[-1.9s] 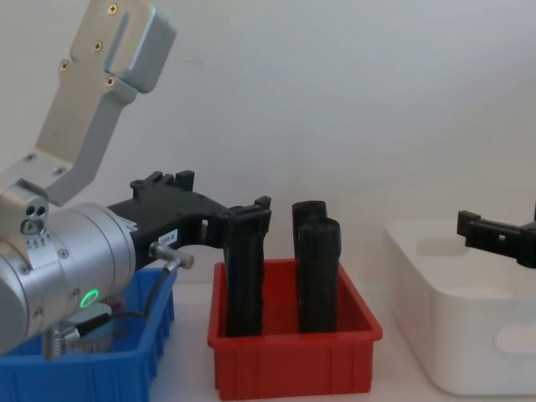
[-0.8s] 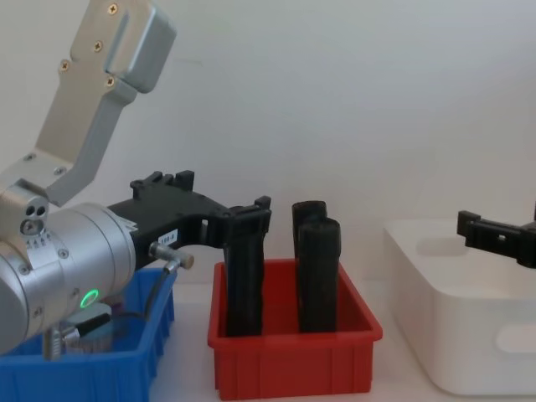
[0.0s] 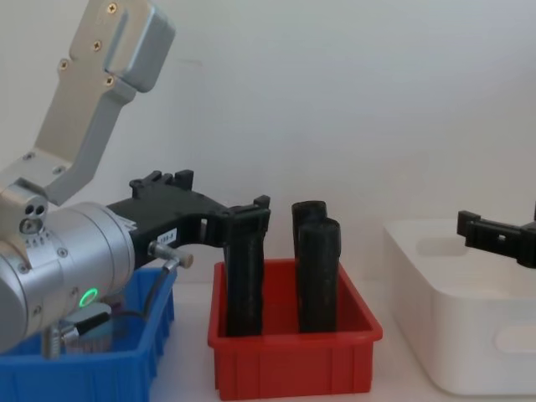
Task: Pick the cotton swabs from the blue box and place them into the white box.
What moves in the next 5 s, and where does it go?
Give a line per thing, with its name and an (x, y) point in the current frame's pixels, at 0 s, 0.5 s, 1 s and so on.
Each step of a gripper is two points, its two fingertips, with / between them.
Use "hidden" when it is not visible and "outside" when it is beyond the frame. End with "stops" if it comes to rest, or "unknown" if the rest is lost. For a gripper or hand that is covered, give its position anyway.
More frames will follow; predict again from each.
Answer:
clear jar of sticks with light blue lid: (89, 342) (89, 342) (89, 342) (89, 342) (89, 342) (89, 342) (89, 341) (93, 337) (98, 320) (105, 293) (111, 281)
left gripper: (264, 210)/(187, 180) (230, 214)/(156, 186) (178, 233)/(108, 210) (148, 260)/(80, 241) (122, 285)/(56, 270) (119, 304)/(55, 290) (117, 311)/(62, 302) (117, 310)/(70, 302) (121, 294)/(78, 286) (128, 265)/(85, 255) (135, 253)/(91, 243)

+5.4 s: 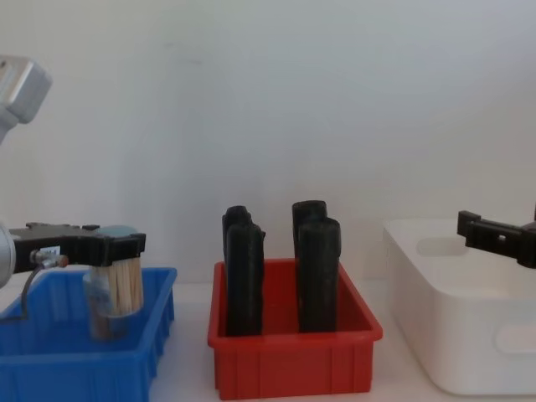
clear jar of sticks with light blue lid: (116, 271) (147, 252) (198, 236) (243, 232) (288, 228) (296, 227) stops
left gripper: (140, 243)/(96, 233) (168, 223)/(126, 212) (217, 207)/(178, 194) (263, 202)/(226, 186) (308, 197)/(273, 178) (317, 195)/(282, 176) (320, 195)/(285, 175) stops
right gripper: (463, 224)/(534, 210) (463, 224)/(534, 210) (463, 224)/(534, 210) (463, 224)/(534, 210) (463, 224)/(534, 210) (445, 231)/(519, 214) (387, 251)/(456, 225) (327, 269)/(389, 234) (297, 271)/(356, 232) (277, 272)/(331, 230) (274, 271)/(321, 230)

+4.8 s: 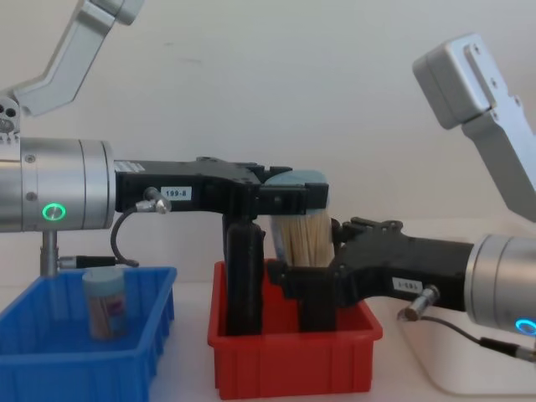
clear jar of sticks with light blue lid: (301, 227) (297, 228) (306, 232) (362, 226) (444, 215) (504, 210) (513, 218) (471, 317) (471, 326) stops
right gripper: (273, 271)/(323, 230) (276, 270)/(318, 229) (283, 273)/(325, 234) (338, 264)/(381, 232) (416, 249)/(462, 224) (474, 237)/(522, 219) (483, 241)/(531, 224) (456, 262)/(507, 249) (450, 254)/(507, 240) (458, 224)/(520, 209) (465, 206)/(528, 190)

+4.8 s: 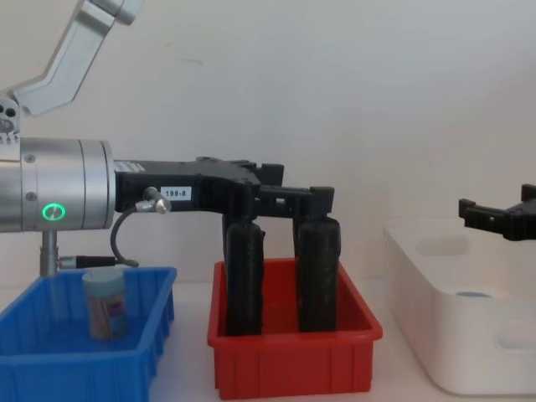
left gripper: (327, 199)/(278, 174) (327, 199)/(278, 174) (326, 202)/(274, 176) (321, 210)/(265, 182) (311, 215)/(248, 184) (296, 216)/(226, 185) (277, 214)/(203, 183) (265, 211)/(188, 181) stops
right gripper: (464, 209)/(527, 193) (467, 201)/(530, 186) (468, 200)/(534, 184) (467, 208)/(534, 193) (465, 217)/(534, 203) (463, 224)/(534, 210) (463, 224)/(534, 210) (463, 224)/(534, 210) (462, 224)/(534, 211) (444, 239)/(515, 224) (408, 254)/(472, 235)

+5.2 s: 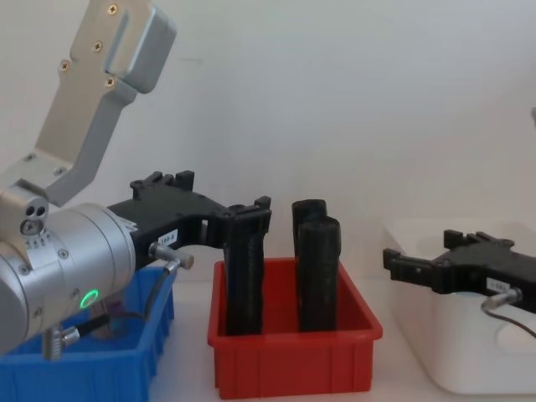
black roll of trash bags: (318, 284) (318, 284) (318, 284) (318, 284) (319, 275) (322, 260) (339, 200) (383, 152) (446, 130) (505, 142) (534, 162)
right gripper: (389, 260)/(449, 240) (337, 269)/(390, 246) (306, 269)/(359, 248) (296, 267)/(340, 249) (295, 255)/(334, 239) (300, 234)/(335, 220) (319, 170)/(358, 159) (361, 120)/(403, 110) (422, 98)/(467, 88) (482, 109)/(519, 99) (515, 128)/(534, 119)

